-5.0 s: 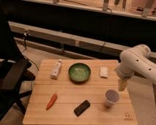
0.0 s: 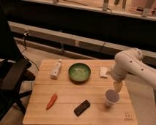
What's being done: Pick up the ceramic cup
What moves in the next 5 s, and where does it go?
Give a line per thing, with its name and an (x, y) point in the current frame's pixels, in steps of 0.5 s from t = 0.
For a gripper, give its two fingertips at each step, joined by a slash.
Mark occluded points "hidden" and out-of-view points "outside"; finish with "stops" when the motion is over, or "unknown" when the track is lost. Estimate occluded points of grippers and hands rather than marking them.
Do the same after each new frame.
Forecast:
robot's right gripper: (116, 92)/(107, 76) (116, 93)/(107, 77) (115, 93)/(106, 77) (115, 94)/(106, 78) (115, 94)/(106, 79) (115, 94)/(105, 79) (115, 95)/(105, 80) (115, 95)/(105, 80) (114, 95)/(104, 81) stops

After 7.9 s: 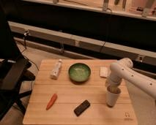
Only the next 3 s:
white cup: (113, 96) (112, 94) (111, 92) (110, 89) (110, 86) (110, 85) (110, 84)
robot's right gripper: (111, 93)/(106, 87) (109, 89)/(108, 89) (109, 87)/(108, 86) (108, 83)/(107, 83) (107, 82)/(107, 81) (108, 80)/(107, 79) (108, 79)/(107, 78)

